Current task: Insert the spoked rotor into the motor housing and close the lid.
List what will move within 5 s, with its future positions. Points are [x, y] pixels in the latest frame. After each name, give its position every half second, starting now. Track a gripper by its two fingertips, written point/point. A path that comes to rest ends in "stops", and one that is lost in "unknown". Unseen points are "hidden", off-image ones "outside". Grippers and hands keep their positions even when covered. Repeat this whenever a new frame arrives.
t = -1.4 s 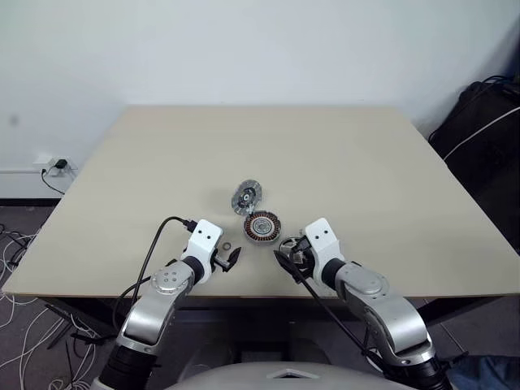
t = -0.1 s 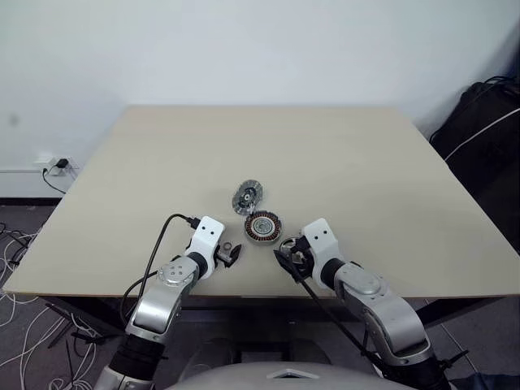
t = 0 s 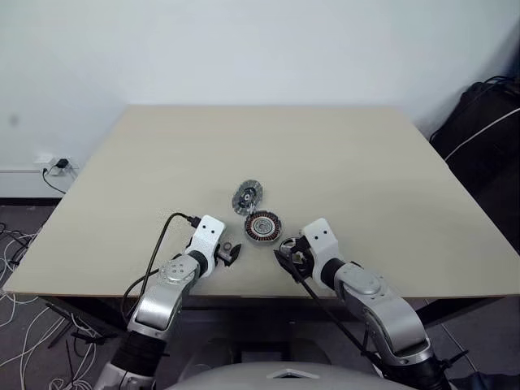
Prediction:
small metal ring: [227, 246] [227, 246] [227, 246] [246, 239] [258, 227] [262, 224] [262, 226] [262, 226] [262, 226] hidden hidden
left gripper: [217, 238]/[241, 244] [220, 241]/[237, 245] [223, 243]/[232, 246] [243, 236]/[249, 239] [255, 223]/[262, 226] [259, 222]/[266, 224] [260, 223]/[267, 226] [254, 216]/[261, 218] [236, 238]/[242, 240] [232, 244]/[237, 246] [231, 244]/[236, 245]
right gripper: [274, 250]/[296, 239] [273, 250]/[296, 239] [273, 250]/[296, 239] [273, 251]/[296, 240] [272, 250]/[295, 239] [271, 249]/[294, 239] [273, 249]/[295, 238] [273, 249]/[295, 238] [268, 238]/[281, 230] [260, 229]/[267, 223] [255, 228]/[261, 223]

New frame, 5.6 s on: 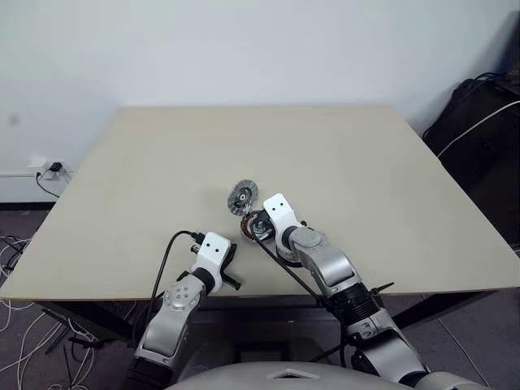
right gripper: [257, 227]/[262, 223] [255, 227]/[261, 223] [257, 227]/[262, 223] [256, 227]/[262, 223] [257, 230]/[262, 225] [255, 228]/[260, 223] [281, 217]/[287, 211] [324, 231]/[330, 227] [318, 242]/[321, 238] [323, 247]/[319, 235] [314, 264]/[307, 243]

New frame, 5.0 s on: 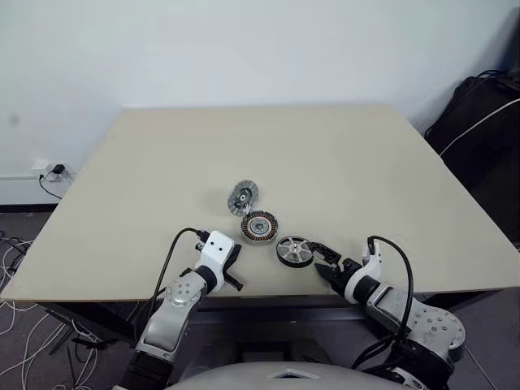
spoked rotor: [296, 252] [296, 252] [292, 250] [288, 249] [272, 230] [260, 217] [258, 218] [256, 220] [257, 224] stops
right gripper: [314, 264]/[307, 243] [312, 257]/[306, 234] [303, 257]/[301, 248] [299, 256]/[296, 246] [282, 237]/[278, 227] [269, 223]/[265, 214] [265, 223]/[262, 213] [264, 225]/[261, 215] [274, 226]/[269, 219] [283, 222]/[283, 216] [267, 222]/[272, 216]

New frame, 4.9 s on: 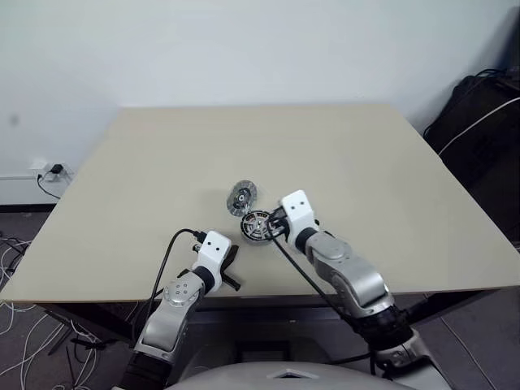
spoked rotor: [258, 226] [258, 226] [259, 227] [259, 227] [259, 227] [260, 227] [260, 227] [261, 226] [264, 224] [273, 225] [289, 233]
motor housing with copper coils: [258, 228] [258, 228] [259, 229] [259, 229] [259, 229] [260, 229] [260, 229] [261, 229] [264, 227] [273, 228] [289, 236]
round metal lid: [241, 198] [241, 198] [243, 199] [243, 199] [243, 199] [244, 199] [245, 199] [245, 199] [256, 195] [276, 196] [303, 204]
right gripper: [270, 222]/[275, 215] [253, 223]/[260, 219] [253, 226]/[259, 221] [258, 230]/[263, 221] [262, 238]/[267, 220] [264, 241]/[267, 217] [261, 242]/[265, 216] [260, 241]/[264, 215] [262, 239]/[266, 213] [268, 238]/[277, 215] [278, 240]/[294, 221]

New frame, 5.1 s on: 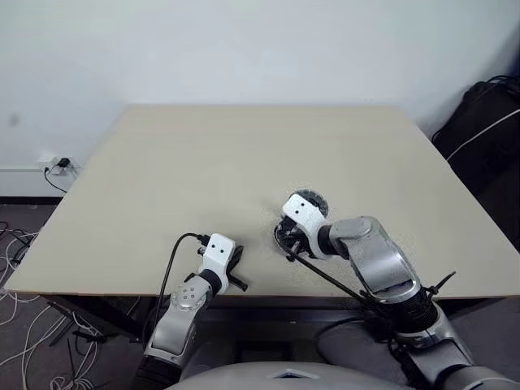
spoked rotor: [292, 234] [292, 234] [292, 234] [289, 233] [287, 233] [280, 239] [268, 251] stops
motor housing with copper coils: [292, 237] [292, 237] [292, 237] [289, 236] [287, 235] [280, 242] [268, 253] stops
round metal lid: [308, 206] [308, 206] [308, 206] [301, 203] [293, 200] [294, 208] [288, 219] stops
right gripper: [279, 241]/[297, 223] [281, 244]/[300, 224] [287, 248]/[297, 223] [284, 247]/[295, 222] [281, 246]/[293, 221] [277, 247]/[293, 227] [271, 250]/[291, 235] [277, 262]/[286, 238] [273, 266]/[276, 239] stops

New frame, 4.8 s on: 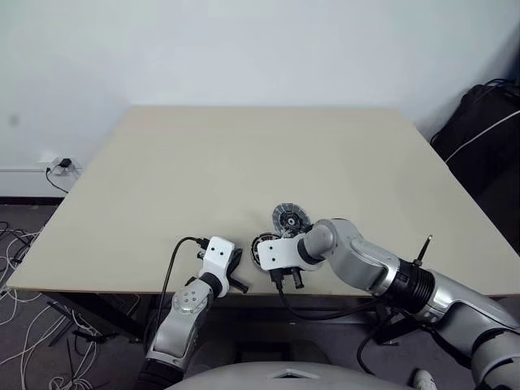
spoked rotor: [270, 251] [271, 249] [278, 243] [279, 240] [279, 237] stops
motor housing with copper coils: [270, 253] [271, 251] [278, 246] [279, 242] [279, 239] stops
round metal lid: [291, 220] [293, 221] [313, 230] [315, 232] [313, 232] [311, 232] hidden [312, 233] [312, 233] [312, 233] [303, 230]
right gripper: [271, 266]/[272, 239] [271, 264]/[273, 237] [269, 255]/[285, 233] [267, 250]/[285, 230] [265, 246]/[283, 227] [263, 242]/[280, 223] [242, 188]/[259, 176] [329, 197]/[350, 193] [340, 225]/[364, 219] [313, 237]/[333, 227] [300, 235]/[314, 225]

